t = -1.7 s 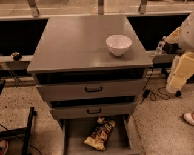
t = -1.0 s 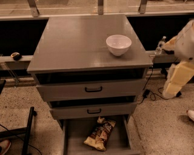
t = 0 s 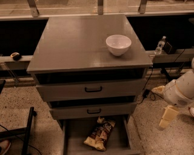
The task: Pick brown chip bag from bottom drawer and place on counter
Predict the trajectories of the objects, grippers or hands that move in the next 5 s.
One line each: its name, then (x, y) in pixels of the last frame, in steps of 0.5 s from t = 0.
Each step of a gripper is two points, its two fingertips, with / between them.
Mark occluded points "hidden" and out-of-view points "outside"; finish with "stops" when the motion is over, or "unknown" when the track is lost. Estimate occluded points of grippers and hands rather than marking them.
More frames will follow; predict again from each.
robot gripper with yellow fingers: (152, 90)/(160, 128) (146, 101)/(148, 132) (140, 107)/(141, 137) (133, 112)/(137, 142) (122, 112)/(128, 147) (121, 112)/(127, 146) (114, 116)/(126, 145) (108, 120)/(125, 145) (109, 120)/(127, 144) (109, 120)/(127, 144) (108, 120)/(125, 143)

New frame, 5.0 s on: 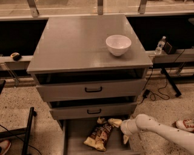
brown chip bag: (100, 134) (100, 134) (100, 134) (100, 134) (100, 134) (100, 134) (100, 133) (102, 132) (106, 129) (109, 134) (105, 137)
robot gripper with yellow fingers: (108, 120)/(125, 143) (103, 125)/(120, 143) (97, 129)/(115, 143) (97, 129)/(113, 143) (96, 131)/(110, 142) (98, 133)/(105, 140) (99, 134)/(103, 138) (102, 132)/(104, 136) (108, 127)/(109, 131) (111, 133)/(112, 137) (108, 139)/(109, 142)

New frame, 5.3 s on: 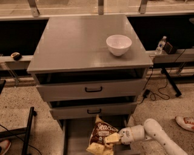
brown chip bag: (102, 138) (98, 130) (96, 119) (97, 108) (98, 104) (99, 98) (99, 82) (92, 63) (81, 48) (72, 38) (68, 39)
robot gripper with yellow fingers: (105, 140)/(106, 143) (102, 132)/(103, 134) (99, 121)/(101, 124) (99, 105)/(101, 107) (99, 99)/(101, 102) (100, 90)/(102, 93) (100, 72)/(102, 78) (90, 52)/(93, 58) (79, 38)/(82, 44) (70, 29)/(74, 35) (66, 29)/(70, 35)

